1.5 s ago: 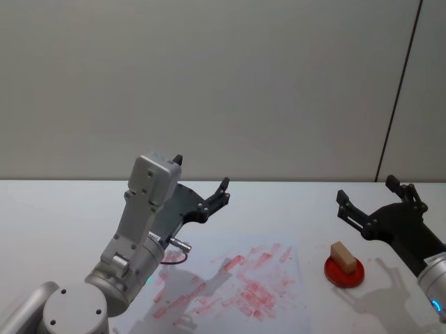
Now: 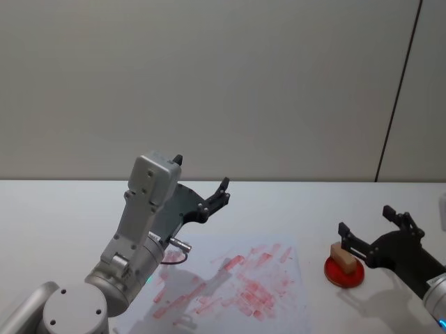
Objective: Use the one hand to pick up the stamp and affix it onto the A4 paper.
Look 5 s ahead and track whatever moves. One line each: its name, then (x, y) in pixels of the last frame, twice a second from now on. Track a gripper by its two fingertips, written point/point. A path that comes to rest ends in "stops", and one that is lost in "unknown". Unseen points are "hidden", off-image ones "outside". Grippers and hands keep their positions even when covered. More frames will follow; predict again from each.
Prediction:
wooden block stamp: (343, 257) (343, 257) (343, 257) (343, 257) (332, 249) (321, 241) (297, 251) (273, 260) (266, 267) (264, 271) (273, 259)
robot's right gripper: (343, 228)/(384, 211) (334, 246)/(373, 227) (326, 258)/(363, 239) (328, 258)/(352, 246) (336, 253)/(344, 248) (317, 239)/(325, 234) (282, 241)/(290, 236) (264, 257)/(272, 251) (260, 267)/(267, 261) (257, 271)/(265, 265) (260, 259)/(267, 253)

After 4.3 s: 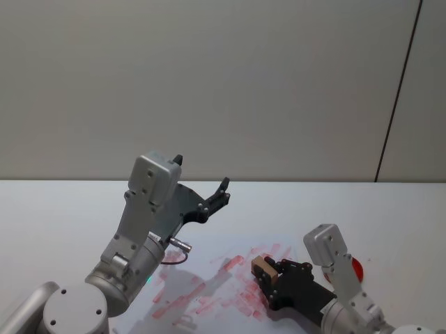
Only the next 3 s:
wooden block stamp: (264, 271) (263, 271) (290, 241) (323, 226) (339, 235) (340, 245) (341, 253)
robot's right gripper: (258, 270)/(265, 264) (257, 270)/(264, 264) (278, 236)/(286, 231) (317, 223)/(325, 219) (334, 231)/(342, 227) (336, 243)/(345, 239) (331, 251)/(346, 242)

